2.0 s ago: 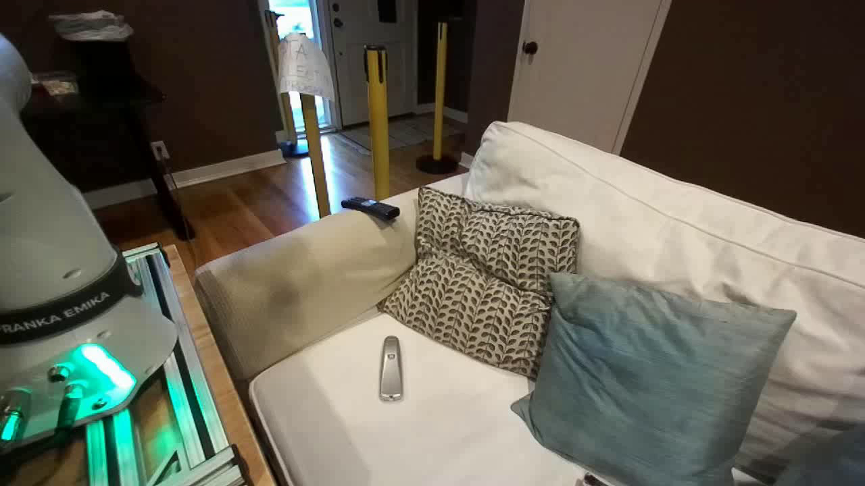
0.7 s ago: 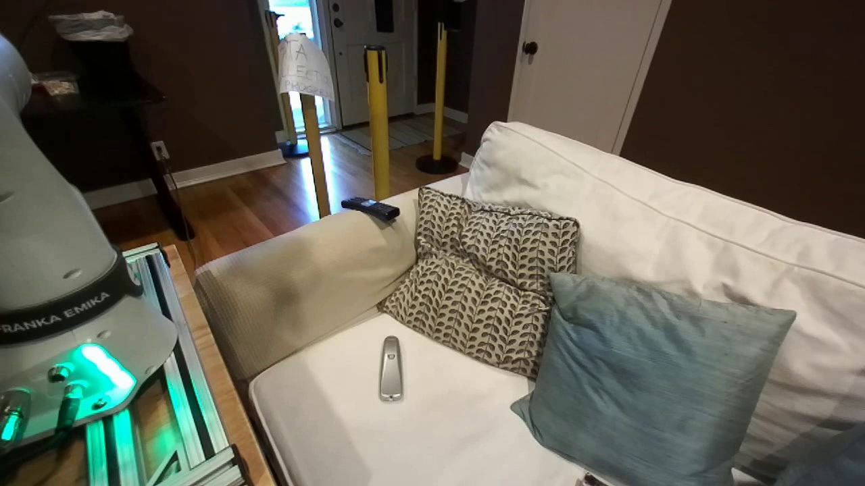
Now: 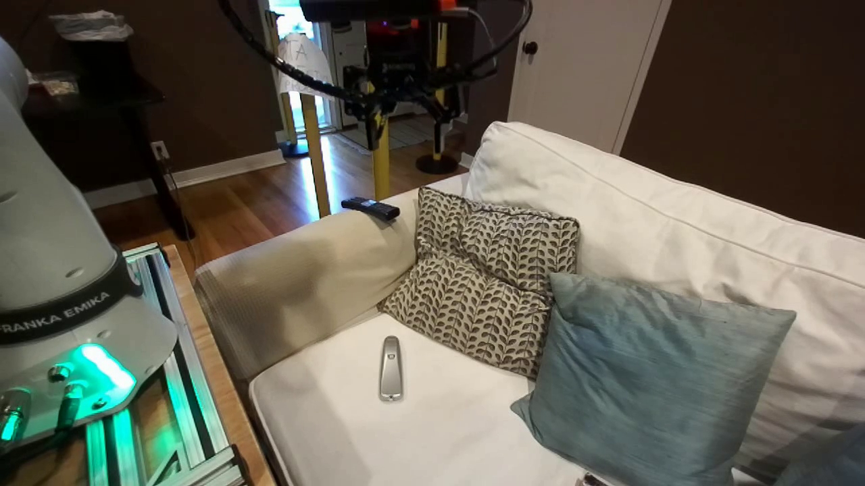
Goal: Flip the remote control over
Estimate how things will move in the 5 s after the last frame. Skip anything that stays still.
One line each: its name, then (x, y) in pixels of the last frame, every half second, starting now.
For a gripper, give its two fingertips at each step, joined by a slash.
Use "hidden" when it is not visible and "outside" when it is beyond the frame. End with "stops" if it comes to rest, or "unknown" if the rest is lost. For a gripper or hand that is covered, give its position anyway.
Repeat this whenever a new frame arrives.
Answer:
gripper: (439, 151)/(378, 149) (427, 214)/(373, 213) (431, 219)/(377, 218) (429, 226)/(376, 224) (415, 256)/(365, 257) (402, 275)/(357, 278) (398, 290)/(357, 291) (394, 297)/(353, 298) (391, 318)/(352, 319) (406, 333)/(368, 333) (411, 336)/(378, 337)

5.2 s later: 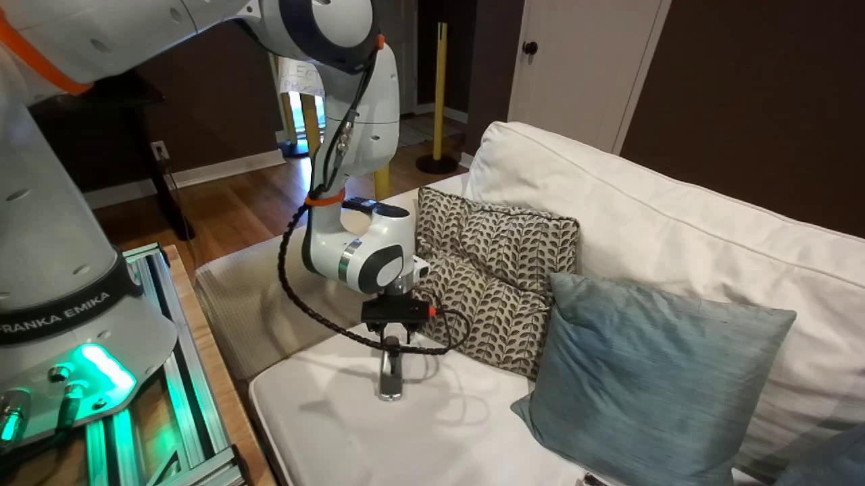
silver remote control: (391, 369) (391, 368) (395, 360) (392, 353) (390, 348) (385, 343) (381, 340) (381, 339) (381, 339) (377, 334) (370, 328)
gripper: (407, 338)/(383, 339) (403, 340)/(388, 340) (405, 331)/(389, 332) (400, 317)/(384, 319) (389, 310)/(372, 314) (379, 299)/(363, 305) (376, 296)/(360, 301) (376, 295)/(360, 301) (376, 295)/(360, 301) (374, 291)/(358, 297) (364, 281)/(348, 288)

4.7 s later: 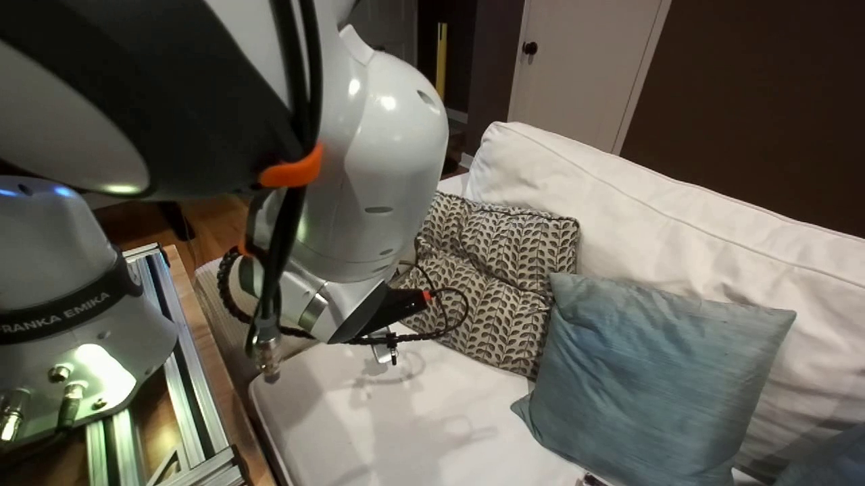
silver remote control: (376, 332) (367, 325) (361, 321) (361, 320) hidden hidden hidden hidden hidden hidden (414, 358)
gripper: (371, 287)/(355, 294) (359, 278)/(343, 285) (352, 272)/(336, 280) (352, 271)/(336, 279) (349, 265)/(334, 274) (347, 270)/(332, 279) (390, 289)/(376, 298) (400, 284)/(385, 293) (404, 298)/(389, 306) (405, 313)/(390, 320) (415, 325)/(401, 332)

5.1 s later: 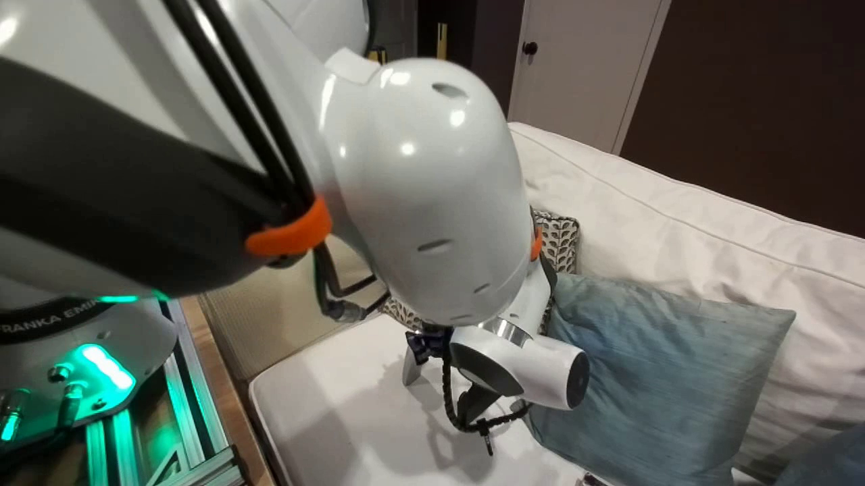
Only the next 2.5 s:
silver remote control: (414, 358) (432, 394) stops
gripper: (420, 330)/(406, 338) (438, 363)/(421, 373) (446, 364)/(408, 379) (436, 352)/(391, 359) (419, 359)/(373, 353) (416, 359)/(370, 350)

